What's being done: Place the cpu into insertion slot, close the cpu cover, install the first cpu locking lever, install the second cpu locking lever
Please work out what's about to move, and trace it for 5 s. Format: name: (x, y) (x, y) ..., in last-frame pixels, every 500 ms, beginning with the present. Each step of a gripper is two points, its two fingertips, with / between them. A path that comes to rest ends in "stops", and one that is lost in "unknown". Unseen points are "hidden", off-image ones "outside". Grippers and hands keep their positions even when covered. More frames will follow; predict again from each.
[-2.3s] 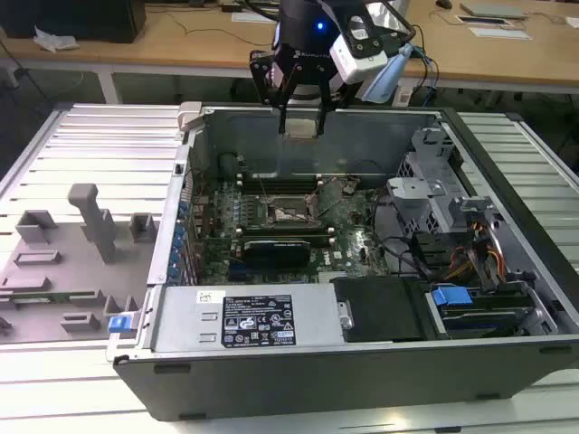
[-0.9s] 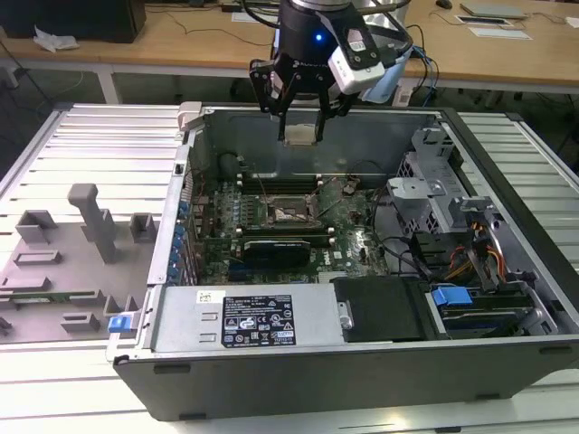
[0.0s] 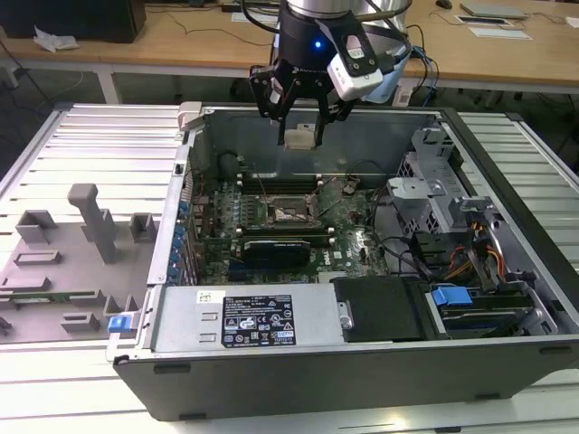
square silver CPU: (299, 139) (299, 142) (299, 146) (298, 151) (297, 157) (296, 163) (296, 166) (296, 168) stops
gripper: (315, 144)/(284, 143) (315, 146)/(284, 145) (314, 150)/(284, 148) (313, 155)/(283, 154) (312, 161)/(282, 160) (311, 168)/(281, 167) (311, 171)/(282, 168) (312, 173)/(284, 167) (313, 175)/(286, 167) stops

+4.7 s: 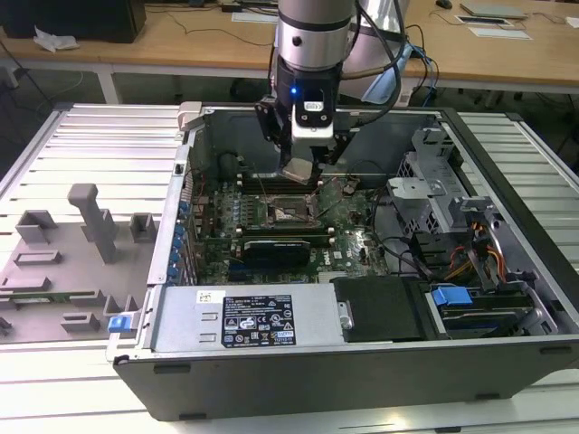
square silver CPU: (298, 171) (298, 172) (299, 174) (299, 175) (299, 177) (300, 179) (301, 181) (302, 184) (302, 186) (301, 189) (297, 193)
gripper: (314, 178)/(288, 168) (314, 180)/(290, 168) (314, 182)/(292, 168) (314, 184)/(294, 169) (313, 188)/(296, 171) (312, 190)/(299, 172) (311, 193)/(302, 174) (310, 196)/(303, 176) (308, 201)/(305, 181) (306, 204)/(303, 184) (300, 206)/(298, 187)

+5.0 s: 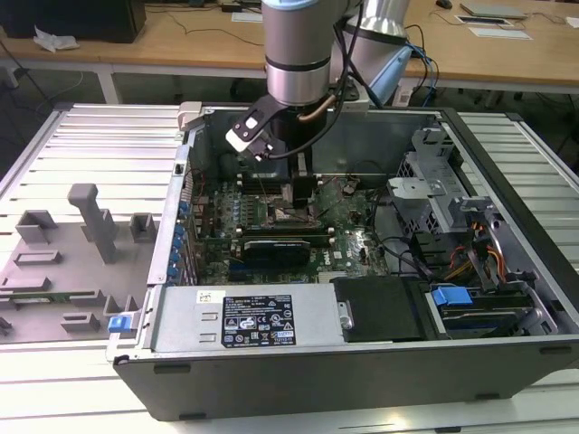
square silver CPU: (297, 193) (295, 195) (294, 198) (292, 199) (291, 201) (290, 203) (290, 206) stops
gripper: (300, 206)/(298, 187) (299, 209)/(296, 190) (298, 211)/(295, 192) (296, 212)/(293, 193) (295, 213)/(292, 194) (293, 217)/(290, 199) stops

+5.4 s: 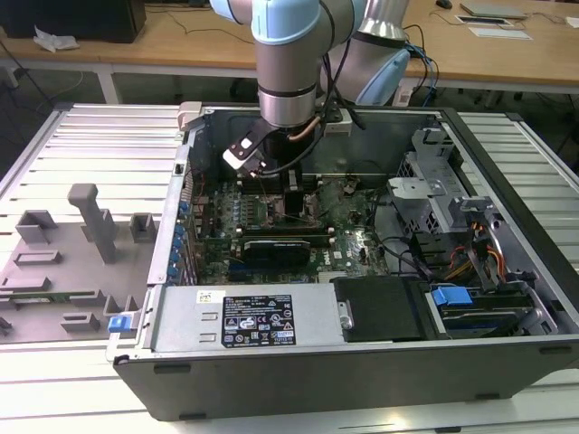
gripper: (293, 221)/(289, 201) (293, 219)/(290, 198) (293, 215)/(290, 195) (293, 212)/(291, 200) (292, 208)/(291, 205) (288, 206)/(288, 206) (291, 206)/(291, 206) (292, 198)/(292, 198) (293, 190)/(293, 190) stops

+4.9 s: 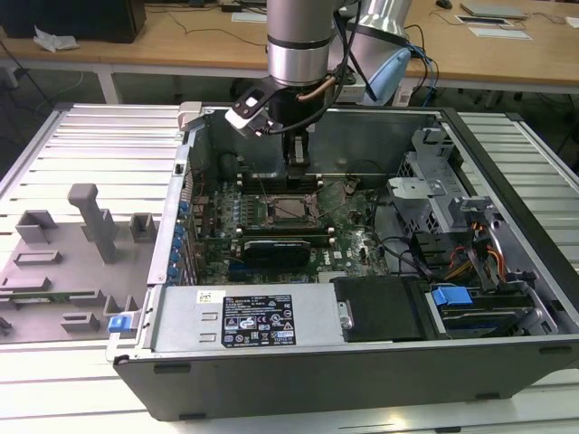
gripper: (293, 189)/(293, 188) (293, 188)/(293, 188) (293, 188)/(293, 188) (293, 187)/(293, 186) (296, 186)/(296, 186) (311, 186)/(311, 186) (328, 187)/(328, 187) (345, 187)/(345, 187) (356, 188)/(356, 188) (356, 193)/(356, 193) (355, 196)/(355, 195)

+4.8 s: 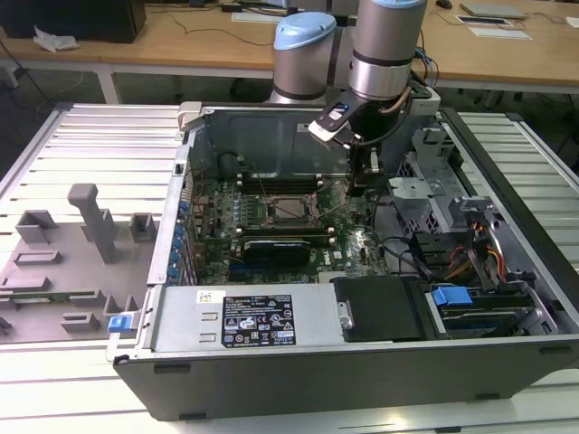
metal CPU socket cover: (329, 198) (328, 197) (326, 196) (322, 195) (319, 195) (314, 195) (303, 202) (291, 208) stops
gripper: (355, 195)/(355, 195) (354, 195)/(354, 195) (348, 195)/(348, 194) (343, 194)/(343, 194) (341, 194)/(341, 193) (334, 193)/(333, 193) (325, 194)/(325, 193) (317, 194)/(317, 193) (313, 194)/(313, 194) (306, 197)/(306, 197) (301, 199)/(300, 199)

